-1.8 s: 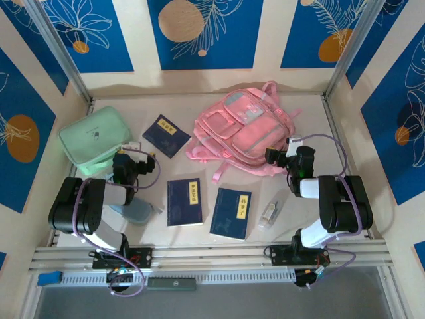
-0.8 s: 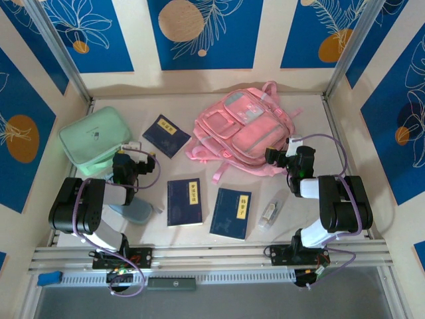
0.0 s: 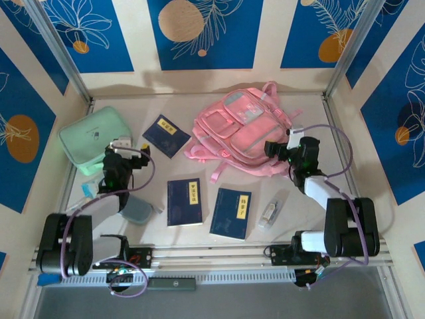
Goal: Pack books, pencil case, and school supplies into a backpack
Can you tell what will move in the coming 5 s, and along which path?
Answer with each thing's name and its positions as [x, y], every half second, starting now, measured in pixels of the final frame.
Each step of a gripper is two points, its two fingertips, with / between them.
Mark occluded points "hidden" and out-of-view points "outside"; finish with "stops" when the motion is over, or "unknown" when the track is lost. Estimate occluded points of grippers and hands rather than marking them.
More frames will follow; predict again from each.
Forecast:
pink backpack: [243, 132] [243, 132] [243, 132] [243, 131] [243, 131] [244, 131] [249, 134] [256, 137] [261, 138] [260, 138] [251, 131]
left gripper: [147, 144]/[144, 144] [132, 134]/[129, 134] [153, 150]/[148, 145] [175, 160]/[169, 153] [198, 162]/[193, 154] [221, 164]/[216, 155] [235, 155]/[231, 150] [239, 142]/[236, 139] [232, 139]/[230, 135] [232, 160]/[229, 153] [218, 154]/[215, 147]
right gripper: [267, 145]/[270, 142] [290, 140]/[293, 136] [292, 162]/[284, 150] [291, 174]/[278, 158] [286, 170]/[278, 159] [281, 166]/[277, 159] [275, 169]/[272, 165] [260, 172]/[256, 167] [260, 170]/[251, 159] [275, 173]/[262, 158] [241, 166]/[224, 155]

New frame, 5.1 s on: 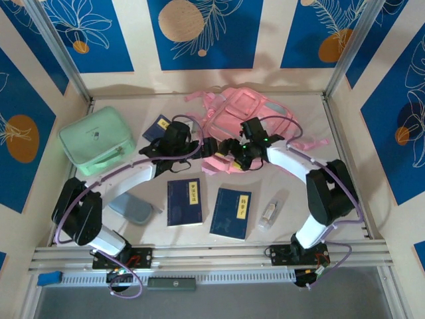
left gripper: [214, 152]/[211, 145] [230, 163]/[226, 156] [234, 161]/[231, 156] [233, 156]/[231, 152] [225, 149]/[222, 143] [225, 152]/[223, 145] [251, 181]/[250, 172] [257, 177]/[255, 170] [260, 172]/[258, 168] [258, 172]/[256, 169] [249, 171]/[247, 168]
right gripper: [233, 164]/[216, 154] [286, 159]/[274, 142] [284, 149]/[278, 141] [281, 147]/[278, 143] [278, 155]/[276, 151] [275, 161]/[273, 158] [274, 161]/[272, 158] [274, 161]/[272, 158] [274, 161]/[272, 158] [275, 161]/[273, 158] [277, 157]/[275, 154]

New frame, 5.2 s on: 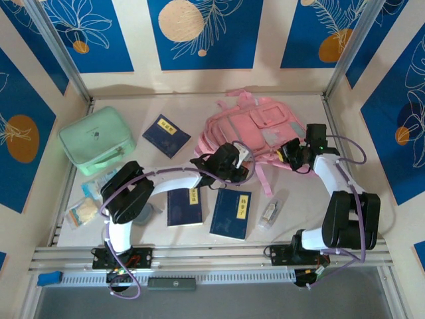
right gripper: [278, 155]/[276, 152] [284, 158]/[278, 144] [275, 165]/[270, 152] [266, 171]/[262, 160] [262, 174]/[258, 164] [262, 174]/[258, 165] [262, 172]/[259, 165] [263, 169]/[261, 165] [269, 164]/[267, 161] [274, 162]/[272, 159] [266, 171]/[261, 161]

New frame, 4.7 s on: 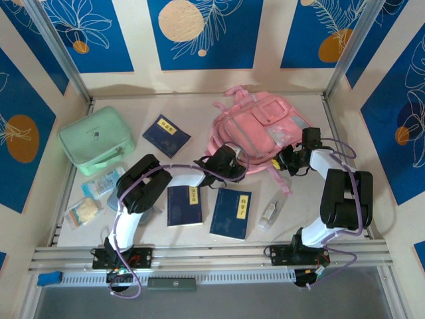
pink backpack: [260, 132] [260, 132] [256, 131] [248, 133] [241, 136] [241, 135] [244, 136] [242, 137] [242, 138] [244, 138] [246, 138]
left gripper: [241, 171]/[239, 168] [240, 169]/[238, 167] [233, 167]/[231, 165] [228, 168]/[226, 165] [222, 169]/[220, 166] [224, 168]/[222, 165] [215, 164]/[213, 161] [221, 167]/[219, 164] [223, 165]/[221, 163] [218, 158]/[216, 156] [213, 151]/[211, 148]
right gripper: [274, 163]/[272, 160] [262, 176]/[254, 161] [248, 163]/[246, 161] [251, 171]/[245, 161] [255, 179]/[244, 162] [243, 173]/[238, 163] [270, 166]/[269, 162] [258, 175]/[250, 160] [253, 179]/[242, 161] [256, 178]/[249, 166] [260, 176]/[257, 170]

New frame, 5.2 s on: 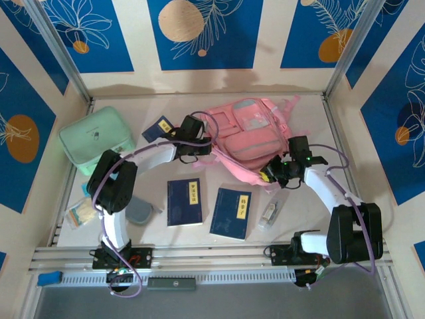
dark blue book with yellow label: [230, 213] [230, 213] [230, 213] [230, 213] [230, 213] [230, 213] [229, 212] [228, 208] [226, 197] [223, 183] [218, 165]
left gripper: [211, 148]/[209, 146] [206, 137]/[204, 133] [206, 148]/[204, 142] [216, 188]/[214, 182] [217, 205]/[216, 201] [216, 209]/[215, 205] [215, 209]/[214, 205] [214, 203]/[212, 201] [211, 188]/[209, 191] [209, 176]/[207, 181] [208, 167]/[206, 171]
right gripper: [262, 175]/[260, 172] [242, 170]/[234, 160] [250, 175]/[233, 164] [254, 205]/[236, 196] [252, 223]/[234, 216] [249, 222]/[231, 215] [246, 219]/[234, 214] [243, 213]/[237, 209] [240, 203]/[237, 199] [237, 190]/[235, 187] [232, 173]/[230, 170]

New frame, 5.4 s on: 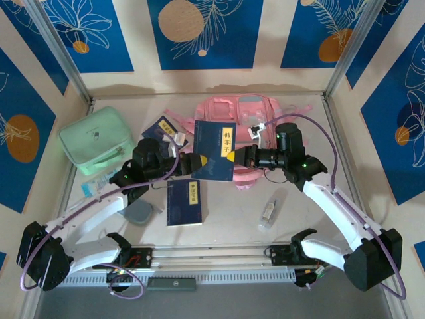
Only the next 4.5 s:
dark blue book with yellow label: [214, 150] [217, 143] [220, 138] [231, 141] [269, 143] [274, 150] [279, 156] stops
left gripper: [207, 160]/[205, 163] [211, 153]/[210, 155] [214, 148]/[213, 150] [217, 148]/[215, 150] [221, 144]/[218, 149] [229, 152]/[229, 152] [237, 160]/[240, 154] [241, 152]/[242, 148] [241, 140]/[242, 137] [240, 132]/[241, 129]
right gripper: [228, 159]/[226, 156] [238, 161]/[230, 153] [236, 166]/[226, 155] [243, 159]/[241, 155] [274, 159]/[272, 156] [279, 163]/[277, 160] [283, 168]/[281, 165] [284, 171]/[282, 168] [284, 174]/[282, 171] [285, 175]/[283, 173]

